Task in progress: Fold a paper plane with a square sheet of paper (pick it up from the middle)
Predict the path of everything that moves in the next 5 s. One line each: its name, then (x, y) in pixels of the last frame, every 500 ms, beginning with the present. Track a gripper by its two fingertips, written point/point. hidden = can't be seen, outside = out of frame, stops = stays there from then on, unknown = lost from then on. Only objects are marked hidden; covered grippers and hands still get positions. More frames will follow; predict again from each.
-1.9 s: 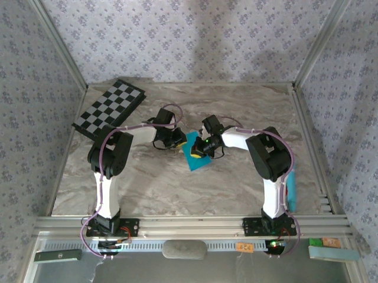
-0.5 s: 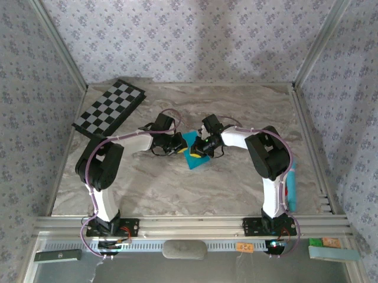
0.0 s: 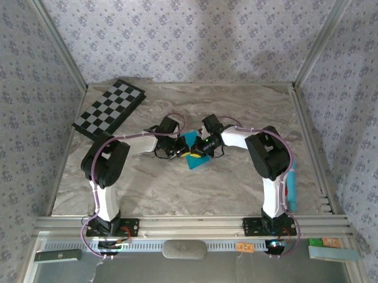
robot's left gripper: (189, 153)/(189, 153) (186, 155)/(186, 155) (185, 155)/(185, 155) (185, 154)/(185, 154) (185, 154)/(185, 154) (188, 154)/(189, 154) (191, 160)/(192, 160) (190, 165)/(191, 164) (190, 167)/(191, 166) (186, 174)/(187, 174) (188, 164)/(189, 163)

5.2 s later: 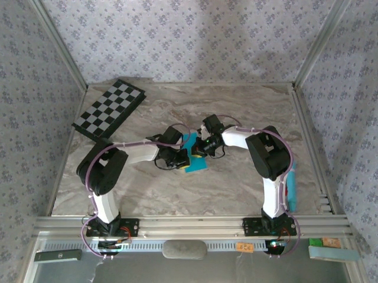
teal folded paper: (193, 152) (193, 151) (193, 151) (193, 150) (194, 150) (194, 150) (194, 150) (193, 150) (193, 149) (192, 142) (191, 129)
robot's left gripper: (188, 165)/(188, 165) (188, 166)/(188, 166) (188, 166)/(188, 166) (187, 165)/(187, 165) (187, 157)/(192, 155) (190, 148)/(193, 146) (185, 153)/(186, 152) (185, 153)/(186, 153) (185, 153)/(186, 153) (174, 146)/(180, 142) (166, 137)/(176, 126)
robot's right gripper: (192, 155)/(193, 155) (195, 155)/(195, 155) (193, 159)/(193, 159) (202, 146)/(202, 146) (209, 140)/(213, 142) (199, 147)/(204, 150) (197, 149)/(203, 153) (194, 152)/(199, 155) (192, 151)/(195, 153) (193, 149)/(193, 149) (194, 128)/(194, 128)

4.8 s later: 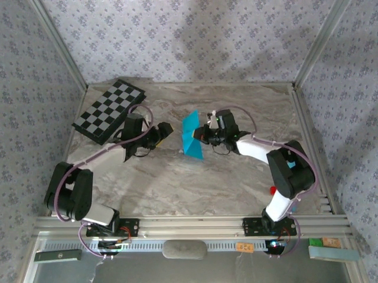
teal folded paper: (192, 135) (189, 121) (187, 114) (189, 114) (185, 117) (166, 123) (168, 135) (169, 140) (170, 141) (172, 142) (181, 145)
robot's left gripper: (164, 139)/(173, 130) (177, 132)/(184, 122) (186, 127)/(189, 121) (187, 124)/(188, 122) (182, 128)/(183, 128) (165, 134)/(165, 134) (165, 147)/(169, 148) (169, 143)/(181, 142) (132, 143)/(148, 131) (129, 146)/(142, 132) (133, 146)/(145, 133)
robot's right gripper: (193, 135)/(193, 135) (192, 118)/(192, 118) (191, 114)/(192, 115) (192, 116)/(192, 116) (205, 112)/(208, 117) (217, 117)/(226, 124) (220, 121)/(230, 127) (216, 124)/(226, 130) (179, 137)/(188, 140) (166, 144)/(175, 145) (175, 150)/(184, 151)

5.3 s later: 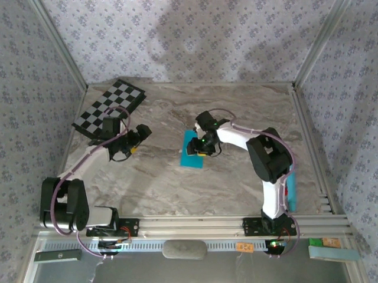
robot's left gripper: (138, 146)/(150, 133) (159, 151)/(172, 141) (169, 154)/(180, 146) (176, 157)/(182, 153) (180, 160)/(183, 157) (184, 156)/(187, 154) (181, 158)/(185, 156) (185, 157)/(188, 155) (185, 154)/(187, 153) (188, 152)/(188, 152) (185, 151)/(185, 151)
robot's right gripper: (189, 154)/(198, 154) (193, 147)/(201, 150) (194, 148)/(202, 151) (196, 150)/(203, 153) (196, 150)/(203, 153) (196, 150)/(203, 153) (196, 150)/(203, 153) (196, 150)/(203, 153) (196, 150)/(203, 153) (196, 150)/(203, 153) (197, 141)/(210, 142)

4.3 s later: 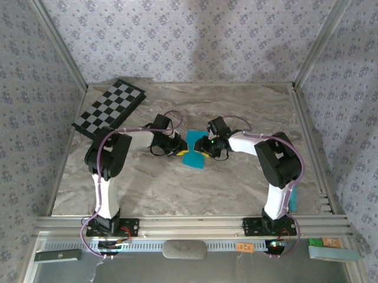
teal folded paper: (195, 149) (193, 149) (191, 148) (189, 147) (188, 147) (189, 148) (188, 149) (186, 150) (186, 151) stops
robot's left gripper: (187, 152)/(188, 151) (187, 152)/(187, 152) (183, 152)/(183, 152) (183, 152)/(183, 152) (183, 152)/(183, 152) (183, 152)/(183, 152) (182, 152)/(183, 151) (170, 144)/(175, 138) (180, 148)/(182, 146) stops
robot's right gripper: (196, 150)/(203, 153) (196, 146)/(206, 149) (197, 147)/(212, 143) (187, 164)/(196, 152) (185, 169)/(192, 155) (185, 163)/(190, 155) (185, 162)/(187, 159) (185, 163)/(186, 163) (184, 168)/(184, 167) (184, 164)/(184, 164) (187, 160)/(187, 159)

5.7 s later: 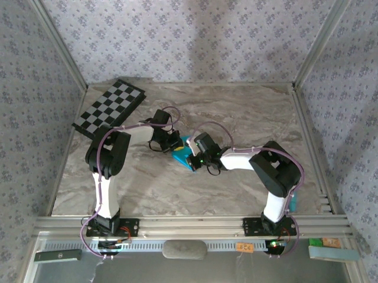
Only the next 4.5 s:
robot's left gripper: (182, 148)/(182, 148) (183, 148)/(183, 148) (183, 148)/(183, 148) (183, 148)/(183, 148) (179, 145)/(181, 144) (176, 152)/(177, 151) (180, 156)/(181, 155) (181, 159)/(181, 158) stops

